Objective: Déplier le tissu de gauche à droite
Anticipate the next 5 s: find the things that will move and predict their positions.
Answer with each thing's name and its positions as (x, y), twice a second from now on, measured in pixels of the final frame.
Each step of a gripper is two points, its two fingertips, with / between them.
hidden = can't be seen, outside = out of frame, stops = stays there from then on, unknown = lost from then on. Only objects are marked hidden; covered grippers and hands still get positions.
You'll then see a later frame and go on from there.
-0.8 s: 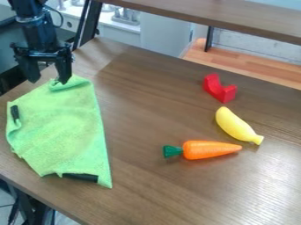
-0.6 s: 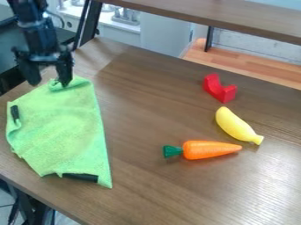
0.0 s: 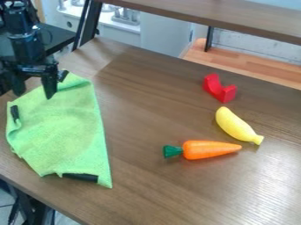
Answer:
green cloth with black tape: (61, 130) (61, 130) (61, 130) (61, 130) (61, 130) (63, 130) (65, 131) (70, 124) (77, 123) (85, 125) (96, 126)
black robot gripper: (20, 95)/(49, 99) (10, 100)/(40, 106) (3, 106)/(34, 113) (4, 111)/(30, 118) (16, 112)/(27, 115) (32, 106)/(38, 107) (77, 98)/(80, 98) (121, 95)/(125, 95) (149, 84)/(153, 84) (160, 83)/(164, 82) (168, 77)/(173, 76)

